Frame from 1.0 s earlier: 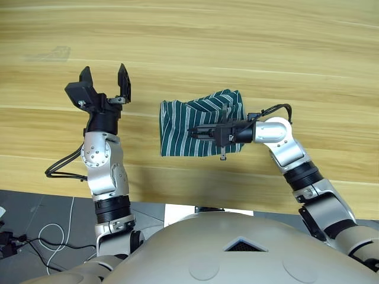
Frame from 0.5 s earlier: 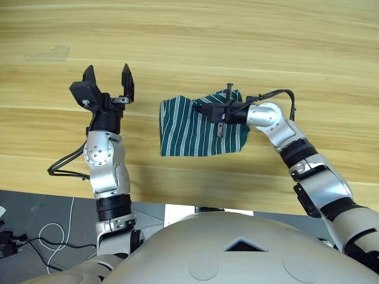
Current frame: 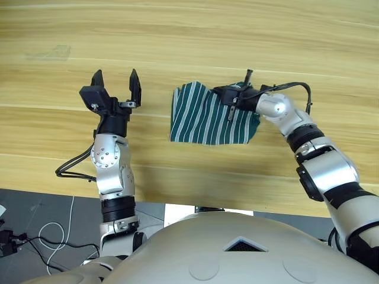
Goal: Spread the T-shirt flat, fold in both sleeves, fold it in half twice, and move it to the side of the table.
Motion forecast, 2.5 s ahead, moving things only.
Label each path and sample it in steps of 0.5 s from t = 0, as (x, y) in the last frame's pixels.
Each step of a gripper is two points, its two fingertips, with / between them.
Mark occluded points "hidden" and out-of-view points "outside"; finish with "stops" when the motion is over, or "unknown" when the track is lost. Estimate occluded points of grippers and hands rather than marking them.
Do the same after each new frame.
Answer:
green striped T-shirt: (213, 114) (321, 114) (369, 116) stops
left gripper: (100, 69)/(134, 69) (89, 71)/(124, 70) (86, 71)/(123, 69) (104, 54)/(144, 58) (119, 48)/(161, 56) (123, 53)/(163, 62)
right gripper: (201, 89)/(203, 86) outside outside (290, 35)/(293, 34) (283, 41)/(294, 39) (276, 47)/(294, 43)

